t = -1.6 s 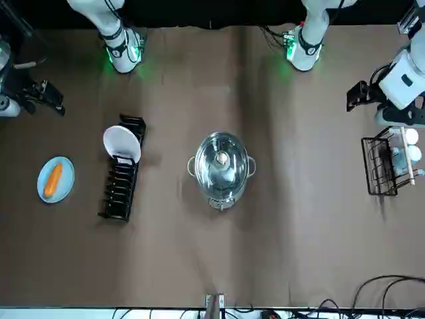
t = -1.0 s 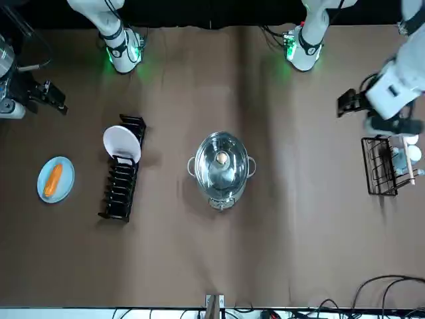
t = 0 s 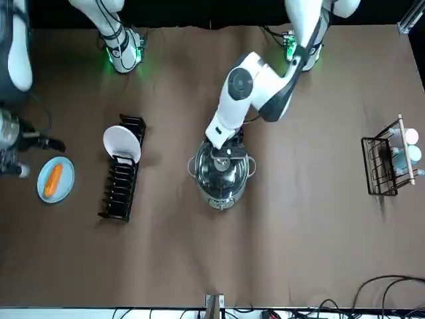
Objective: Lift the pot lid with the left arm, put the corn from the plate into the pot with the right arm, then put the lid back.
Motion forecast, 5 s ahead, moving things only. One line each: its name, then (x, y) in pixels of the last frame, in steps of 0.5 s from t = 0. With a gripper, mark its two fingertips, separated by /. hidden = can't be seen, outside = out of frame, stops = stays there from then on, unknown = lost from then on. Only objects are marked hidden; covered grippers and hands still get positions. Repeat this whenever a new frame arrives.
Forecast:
glass pot lid: (221, 163) (221, 163) (221, 163) (221, 163) (221, 163) (238, 160) (260, 156) (299, 159) (304, 169) stops
orange corn cob: (53, 180) (53, 180) (53, 180) (53, 180) (53, 180) (53, 181) (52, 181) (73, 162) (130, 143) (183, 146) (211, 159)
left gripper: (64, 152)/(65, 146) (58, 166)/(59, 160) (51, 181)/(53, 175) (54, 184)/(56, 179) (58, 186)/(60, 181) (57, 185)/(59, 180) (56, 183)/(58, 179) (78, 161)/(80, 154) (137, 139)/(139, 129) (191, 141)/(188, 135) (218, 153)/(208, 152)
right gripper: (215, 149)/(227, 150) (215, 152)/(227, 153) (216, 155)/(227, 156) (217, 156)/(226, 157) (218, 157)/(226, 158) (233, 152)/(241, 155) (255, 146)/(261, 151) (293, 150)/(296, 159) (298, 161)/(300, 170) stops

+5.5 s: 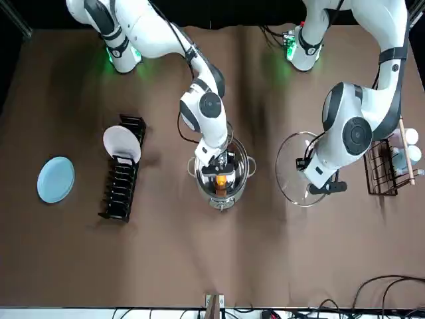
glass pot lid: (303, 169) (304, 169) (306, 173) (298, 184) (279, 182) (254, 173) (228, 165) (224, 165) (223, 166) (222, 167) (220, 168)
left gripper: (226, 166)/(216, 167) (227, 167)/(217, 168) (227, 169)/(217, 170) (230, 169)/(215, 170) (212, 167)/(200, 165) (185, 164)/(179, 158) (158, 162)/(158, 150) (125, 143)/(126, 133) (92, 122)/(93, 115) (80, 118)/(80, 111) (75, 120)/(76, 113)
right gripper: (298, 161)/(300, 169) (298, 161)/(300, 169) (300, 163)/(302, 172) (293, 171)/(295, 180) (274, 169)/(278, 178) (249, 164)/(255, 169) (224, 158)/(232, 160) (220, 158)/(228, 160) (219, 159)/(227, 161) (218, 160)/(226, 162) (216, 161)/(224, 163)

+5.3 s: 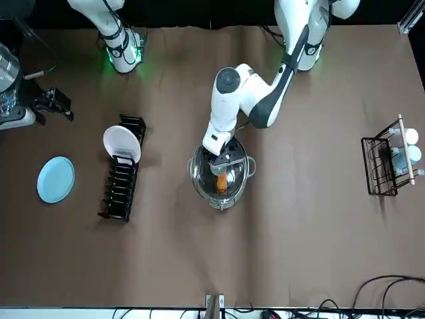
left gripper: (72, 121)/(73, 114) (71, 121)/(73, 114) (73, 112)/(74, 105) (74, 99)/(75, 92) (74, 101)/(75, 94) (72, 107)/(73, 100) (70, 114)/(72, 107) (72, 113)/(73, 106) (76, 110)/(77, 104) (66, 104)/(67, 98) (57, 99)/(58, 92)
right gripper: (214, 161)/(222, 163) (216, 161)/(224, 163) (216, 159)/(224, 161) (218, 158)/(226, 159) (217, 158)/(226, 159) (216, 157)/(227, 159) (216, 156)/(228, 158) (246, 151)/(254, 160) (292, 127)/(294, 137) (314, 122)/(315, 131) (333, 117)/(333, 125)

